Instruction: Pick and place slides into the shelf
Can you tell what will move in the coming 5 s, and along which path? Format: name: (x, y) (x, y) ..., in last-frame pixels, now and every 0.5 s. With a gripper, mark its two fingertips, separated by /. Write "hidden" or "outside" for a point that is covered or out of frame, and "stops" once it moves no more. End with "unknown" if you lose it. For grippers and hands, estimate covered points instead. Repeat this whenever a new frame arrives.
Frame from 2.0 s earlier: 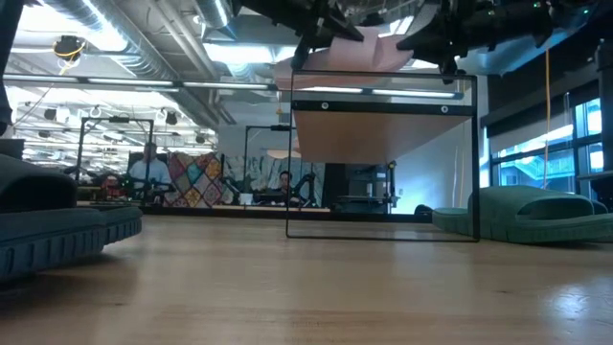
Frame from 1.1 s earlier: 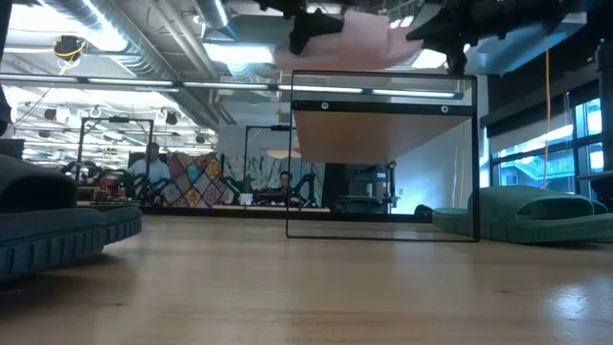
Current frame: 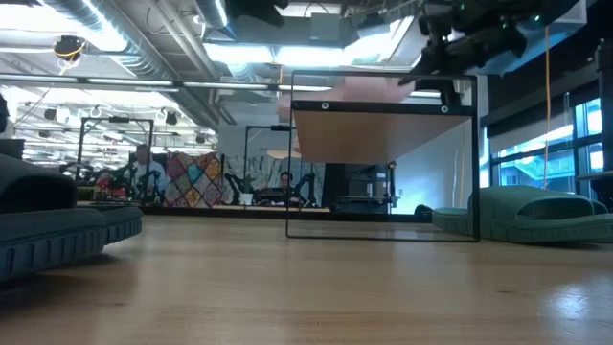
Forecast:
robot's right gripper: (400, 87)/(401, 91) (411, 104)/(412, 107) (415, 114)/(417, 117) (410, 110)/(412, 114) (410, 114)/(413, 119) (410, 114)/(414, 120) (408, 111)/(417, 126) (408, 112)/(420, 128) (454, 114)/(466, 119) (448, 138)/(459, 143) (434, 146)/(445, 151)

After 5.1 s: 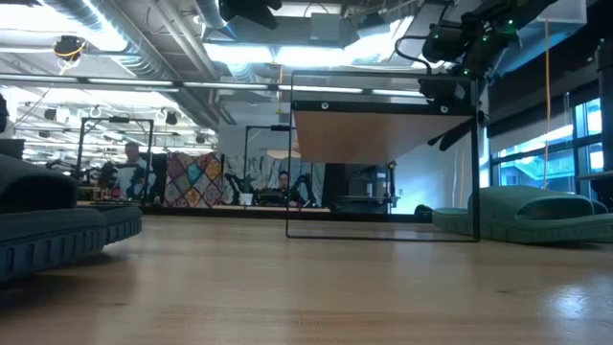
wooden shelf with black metal frame: (381, 147) (381, 147) (378, 147) (377, 147) (377, 147) (377, 147) (376, 147) (370, 147) stops
robot's right gripper: (430, 147)/(441, 152) (424, 145)/(435, 151) (421, 143)/(432, 149) (426, 146)/(438, 152) (428, 147)/(440, 152) (424, 138)/(436, 143) (421, 137)/(433, 142) (415, 135)/(427, 140) (424, 125)/(435, 130) (387, 72)/(389, 89) (359, 121)/(364, 130)

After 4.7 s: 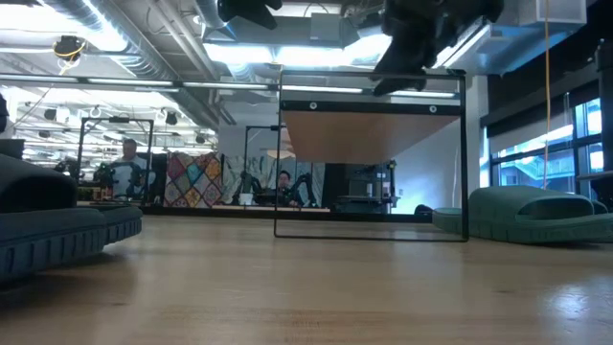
robot's left gripper: (274, 29)/(277, 12) (271, 31)/(274, 14) (269, 32)/(271, 16) (268, 33)/(272, 16) (262, 36)/(265, 19) (241, 47)/(239, 29) (160, 69)/(168, 47) (74, 30)/outside outside/(35, 59) outside outside/(25, 158)
robot's right gripper: (373, 83)/(375, 97) (355, 136)/(361, 141) (356, 138)/(364, 139) (355, 135)/(362, 138) (358, 94)/(364, 101) (451, 53)/(450, 66) (488, 52)/(484, 68) (489, 55)/(484, 69) stops

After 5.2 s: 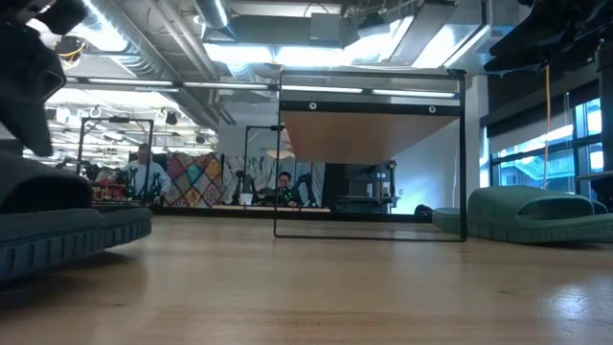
black slide sandal: (63, 206) (69, 213) (117, 97) (205, 8) (302, 28) (351, 43) (359, 46) (356, 49) (357, 48) (359, 48) (369, 55)
robot's left gripper: (13, 187)/(52, 156) (53, 167)/(55, 166) (149, 62)/(149, 61) outside (311, 1)/(311, 0) (361, 10)/(361, 9) (362, 20)/(362, 20) (362, 21)/(362, 21) (362, 22)/(364, 16) (364, 16)/outside (343, 1)/outside
robot's right gripper: (491, 59)/(486, 73) (492, 59)/(485, 72) (492, 59)/(485, 72) (491, 57)/(484, 70) (474, 28)/(470, 47) (447, 30)/(448, 55) (428, 12)/(427, 41) (415, 28)/(414, 52) (416, 39)/(416, 43) (421, 37)/(421, 41) (440, 36)/(440, 40)

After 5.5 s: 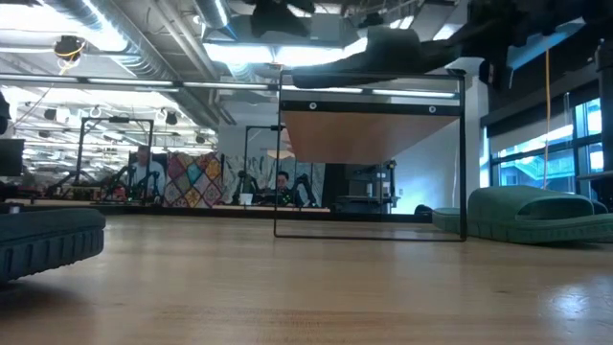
black slide sandal: (378, 62) (363, 93) (354, 104) (358, 108) stops
robot's left gripper: (307, 34)/(312, 14) (282, 51)/(284, 38) (277, 48)/(278, 35) stops
robot's right gripper: (443, 52)/(443, 56) (420, 78)/(421, 82) (409, 94)/(410, 98) (414, 111)/(415, 115) (418, 115)/(419, 119) (417, 116)/(421, 125) (416, 107)/(424, 126) (424, 44)/(421, 67) (414, 37)/(406, 59) (397, 63)/(394, 74) (381, 103)/(377, 109)

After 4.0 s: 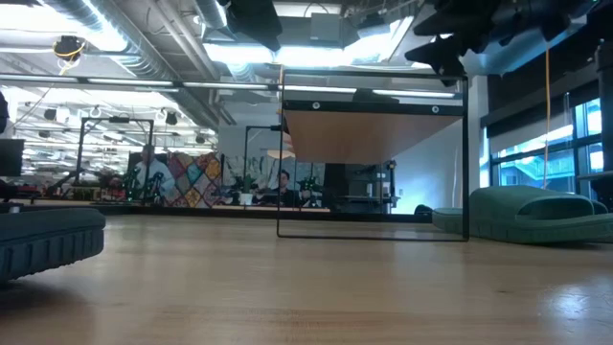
robot's right gripper: (414, 37)/(406, 59) (397, 63)/(394, 74) (381, 103)/(377, 109) (385, 116)/(383, 117) (385, 120)/(383, 120) (382, 99)/(381, 101) (386, 91)/(385, 93) (406, 80)/(407, 80) (400, 108)/(401, 105) (395, 110)/(396, 107) (416, 91)/(418, 89)

